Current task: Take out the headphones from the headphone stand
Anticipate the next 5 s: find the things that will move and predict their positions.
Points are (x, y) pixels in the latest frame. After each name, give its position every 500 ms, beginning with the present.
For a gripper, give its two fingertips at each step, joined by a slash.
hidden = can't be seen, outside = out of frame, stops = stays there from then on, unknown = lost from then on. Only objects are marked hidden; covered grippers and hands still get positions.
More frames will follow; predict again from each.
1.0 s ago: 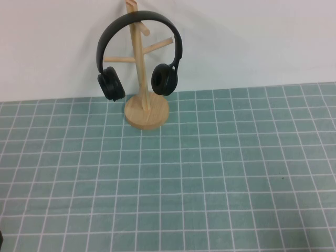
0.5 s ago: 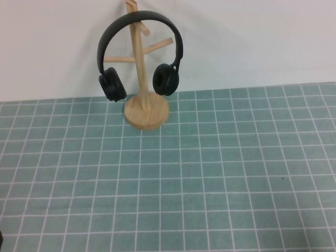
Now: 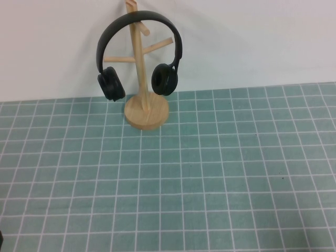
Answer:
black headphones: (139, 56) (139, 56) (139, 56) (139, 56) (139, 56) (139, 56) (139, 56) (139, 56) (138, 61) (144, 44) (174, 176)
black robot gripper: outside outside outside outside (55, 42)/(90, 76) (90, 35)/(119, 68) (96, 22)/(123, 51) (98, 19)/(123, 44) (108, 25)/(113, 31) (103, 7)/(110, 13) (127, 129)/(133, 134)

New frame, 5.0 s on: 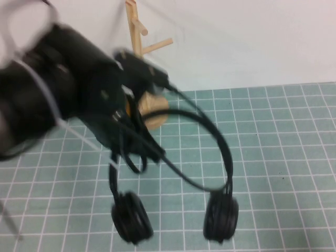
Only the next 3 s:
black headphones: (174, 176) (183, 195) (183, 191) stops
black robot gripper: (127, 129)/(133, 134) (145, 163)/(151, 166) (141, 159)/(160, 171) (100, 169)/(132, 184) outside outside outside

